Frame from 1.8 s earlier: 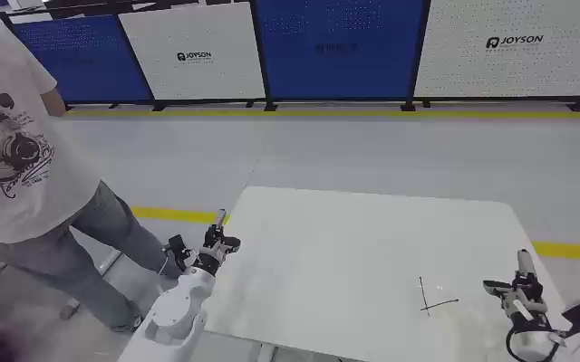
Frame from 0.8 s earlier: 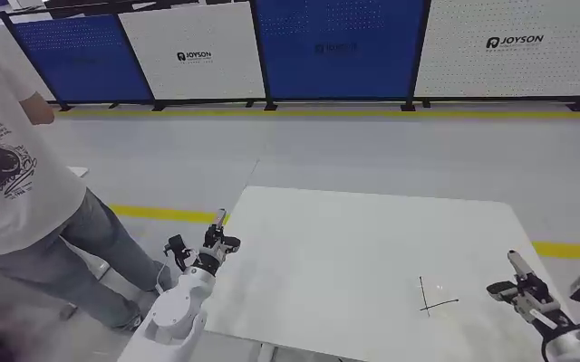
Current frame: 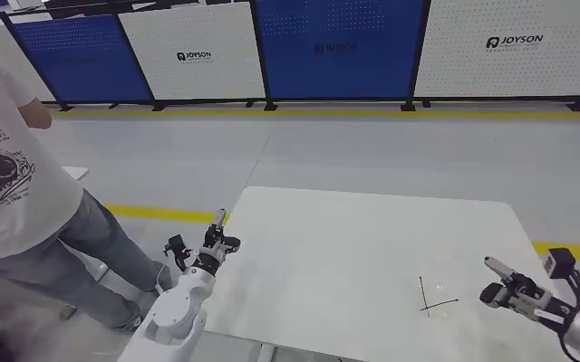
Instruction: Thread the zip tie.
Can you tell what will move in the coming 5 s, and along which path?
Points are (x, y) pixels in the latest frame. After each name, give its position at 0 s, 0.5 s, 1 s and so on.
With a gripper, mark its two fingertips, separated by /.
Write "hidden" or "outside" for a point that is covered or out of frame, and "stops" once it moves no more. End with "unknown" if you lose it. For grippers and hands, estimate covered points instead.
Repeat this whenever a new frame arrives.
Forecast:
robot's right gripper: (486, 259)/(482, 291) (471, 264)/(474, 298) (475, 280)/(481, 307) (458, 287)/(467, 308) (452, 286)/(461, 306) (450, 282)/(460, 303) (447, 285)/(456, 303) (447, 290)/(454, 302) (448, 293)/(452, 302) (449, 298)/(449, 298) (458, 288)/(458, 288)

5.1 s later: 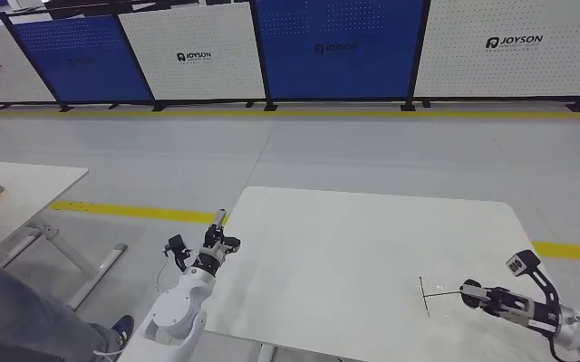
black zip tie: (442, 293) (442, 292) (441, 287) (436, 280) (413, 272) (407, 269) (407, 269) (396, 267) (383, 266) (370, 264) (367, 265)
robot's left gripper: (233, 238)/(221, 207) (233, 238)/(221, 207) (233, 238)/(221, 207) (233, 238)/(221, 207) (233, 238)/(221, 207) (233, 238)/(221, 207) (285, 264)/(283, 228) (293, 268)/(290, 234) (319, 278)/(328, 261) (333, 283)/(334, 264) (343, 285)/(347, 264)
robot's right gripper: (459, 288)/(458, 289) (459, 289)/(459, 289) (458, 276)/(458, 276) (458, 276)/(458, 276) (421, 267)/(421, 267) (420, 266)/(420, 266) (420, 266)/(420, 266) (415, 259)/(414, 259) (389, 266)/(389, 266) (383, 262)/(383, 262) (378, 263)/(378, 263)

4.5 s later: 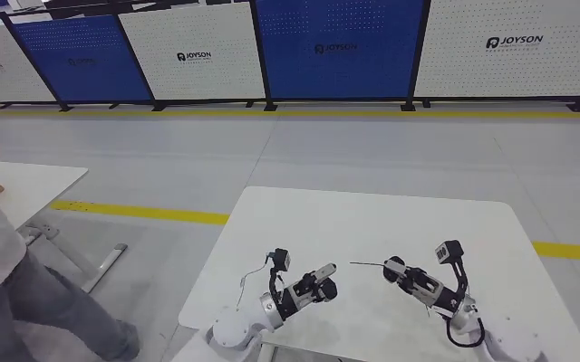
black zip tie: (370, 264) (367, 265) (364, 266) (357, 264) stops
robot's left gripper: (333, 283)/(334, 264) (343, 285)/(347, 264) (345, 265)/(341, 236) (348, 271)/(347, 243) (348, 269)/(347, 242) (344, 263)/(342, 235) (349, 265)/(347, 242) (355, 262)/(354, 249) (357, 255)/(357, 255) (356, 262)/(355, 249) (356, 256)/(356, 255)
robot's right gripper: (383, 262)/(383, 262) (378, 263)/(378, 263) (378, 263)/(378, 263) (365, 261)/(365, 262) stops

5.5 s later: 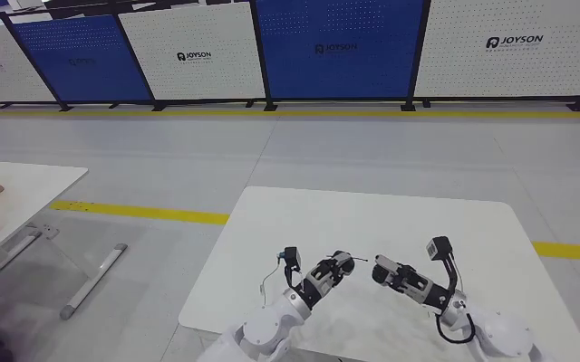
black zip tie: (347, 258) (334, 252) (334, 252) (336, 249) (337, 246) (338, 243) (338, 240) (339, 238) (330, 243) (327, 247) (327, 250)
robot's left gripper: (349, 251)/(349, 251) (336, 246)/(336, 246) (336, 246)/(336, 246) (338, 248)/(338, 248) (339, 249)/(339, 249) (339, 235)/(339, 235) (339, 234)/(339, 234) (340, 230)/(340, 230) (334, 234)/(334, 234) (324, 241)/(324, 240) (324, 251)/(324, 251)
robot's right gripper: (375, 258)/(373, 267) (399, 257)/(389, 274) stops

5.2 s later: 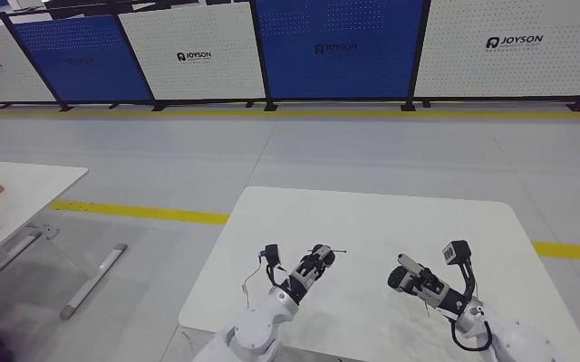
black zip tie: (326, 251) (328, 249) (330, 247) (334, 260) (338, 256) (337, 258) (340, 263) stops
robot's left gripper: (329, 244)/(329, 244) (333, 235)/(333, 234) (332, 239)/(332, 239) (337, 256)/(337, 256) (340, 244)/(340, 244) (338, 252)/(338, 251) (344, 259)/(344, 259) stops
robot's right gripper: (399, 257)/(389, 274) (399, 257)/(389, 274) (399, 257)/(389, 274) (399, 257)/(389, 274) (399, 257)/(389, 274) (399, 257)/(389, 274) (399, 257)/(389, 274) (399, 259)/(393, 272) (414, 266)/(423, 274) (413, 265)/(427, 270) (408, 287)/(440, 275)

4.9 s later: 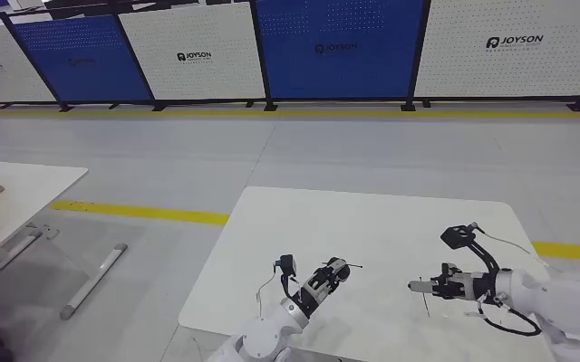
black zip tie: (424, 297) (424, 297) (424, 297) (424, 297) (424, 297) (424, 297) (424, 297) (424, 297) (423, 296) (426, 291) (436, 277)
robot's right gripper: (409, 287)/(441, 276) (408, 287)/(440, 275) (411, 291)/(450, 277) (403, 287)/(444, 276) (398, 289)/(439, 280) (404, 286)/(440, 284) (415, 291)/(437, 291) (415, 292)/(426, 293) (414, 294)/(423, 294) (420, 291)/(420, 291) (433, 273)/(433, 273)

